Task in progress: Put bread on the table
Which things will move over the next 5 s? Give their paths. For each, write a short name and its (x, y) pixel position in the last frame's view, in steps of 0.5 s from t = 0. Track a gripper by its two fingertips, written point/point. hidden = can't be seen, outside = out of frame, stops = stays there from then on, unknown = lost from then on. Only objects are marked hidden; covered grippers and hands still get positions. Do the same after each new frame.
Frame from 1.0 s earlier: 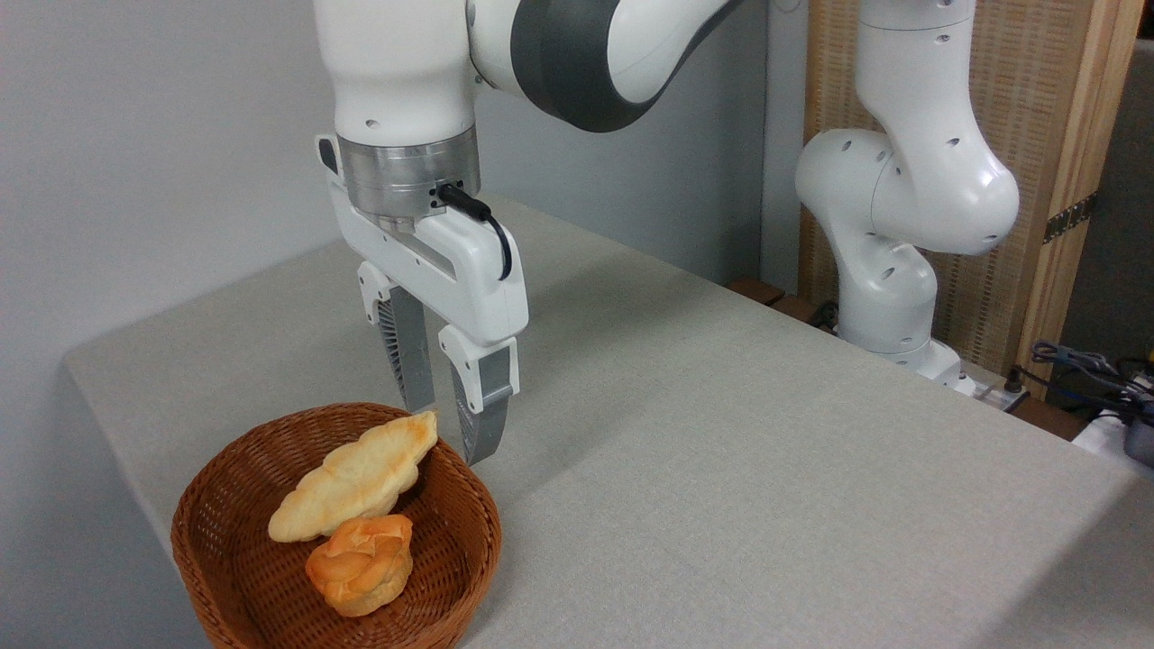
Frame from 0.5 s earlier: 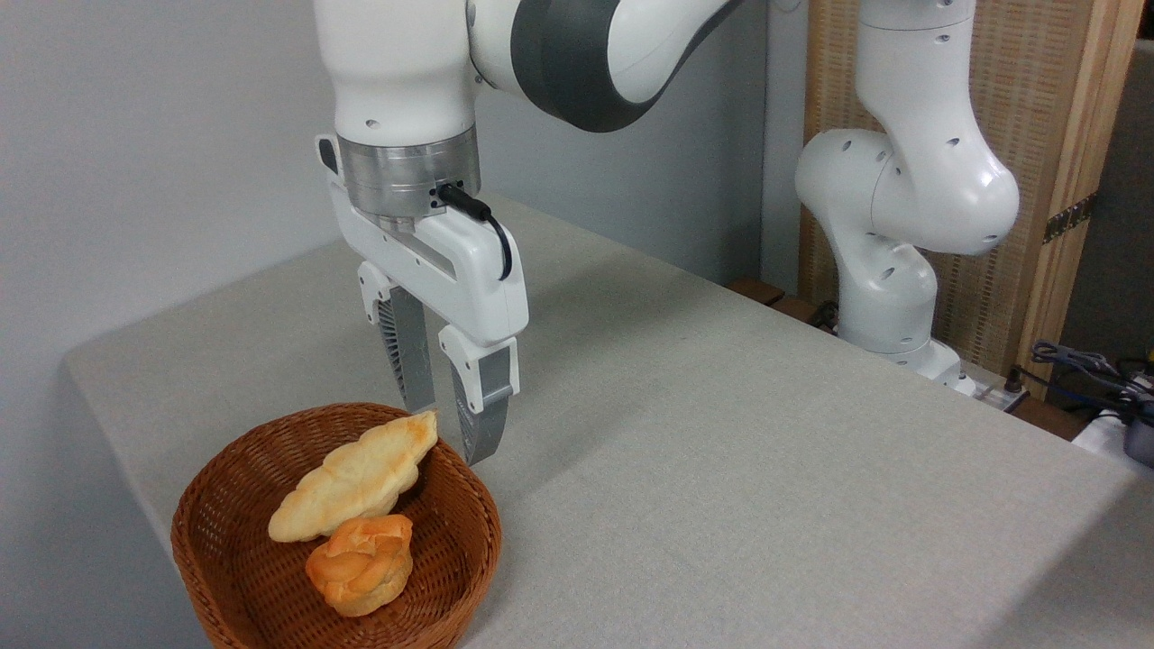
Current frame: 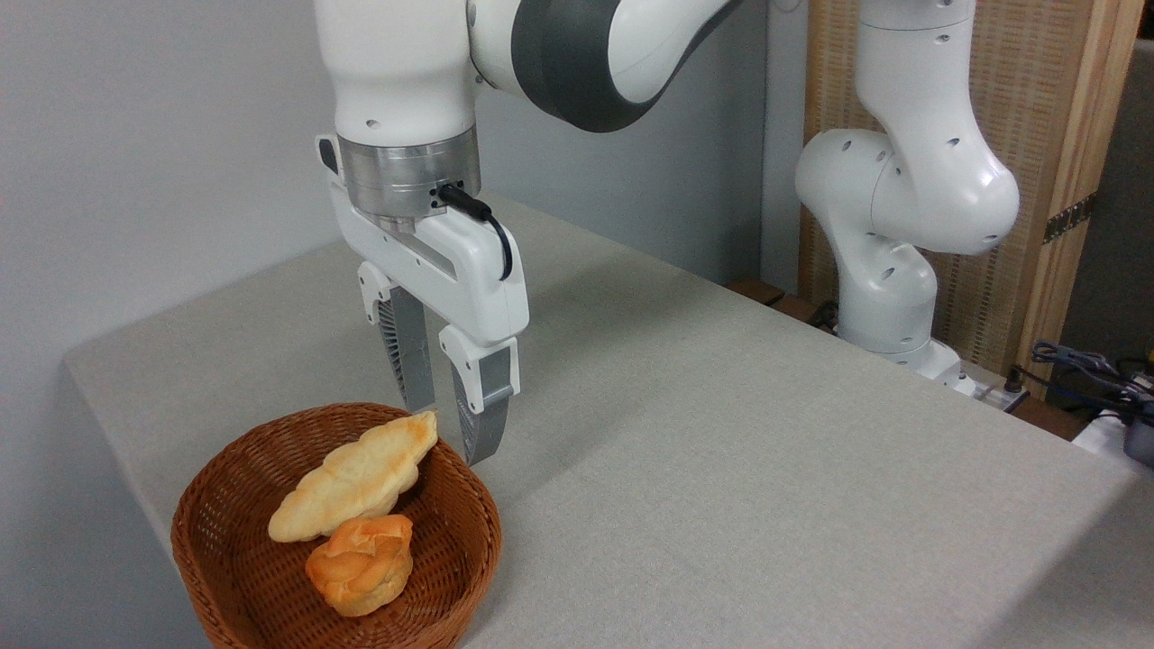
long pale yellow bread: (355, 478) (355, 478) (355, 478) (355, 478) (355, 478) (353, 479) (349, 480) (344, 476) (338, 471) (399, 412) (485, 363)
robot gripper: (418, 409)/(478, 463) (418, 409)/(478, 463) (414, 408)/(474, 462) (389, 403)/(450, 458) (350, 411)/(416, 465) (345, 438)/(406, 488) (343, 448)/(400, 496) (342, 443)/(390, 485) (340, 437)/(375, 467) (399, 377)/(432, 401) (464, 320)/(505, 346)

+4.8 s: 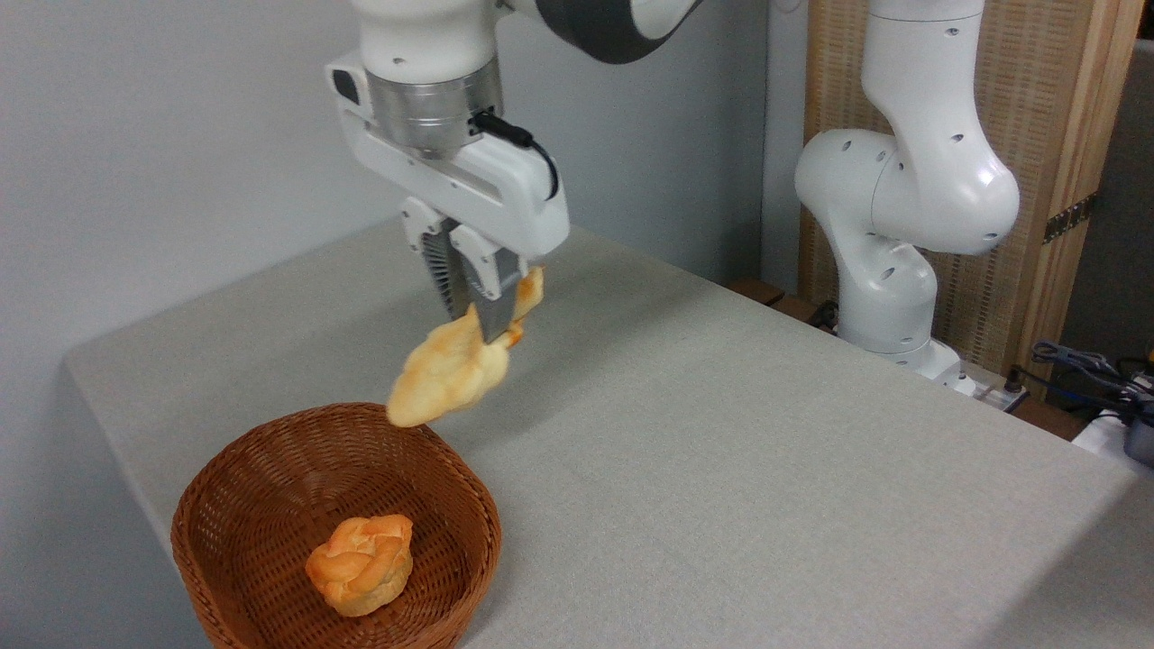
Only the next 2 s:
long pale yellow bread: (463, 355) (518, 375) (572, 395) (615, 411) (617, 411)
robot gripper: (458, 319)/(494, 343) (474, 321)/(521, 352) (490, 323)/(548, 362) (503, 324)/(569, 370) (501, 324)/(568, 370)

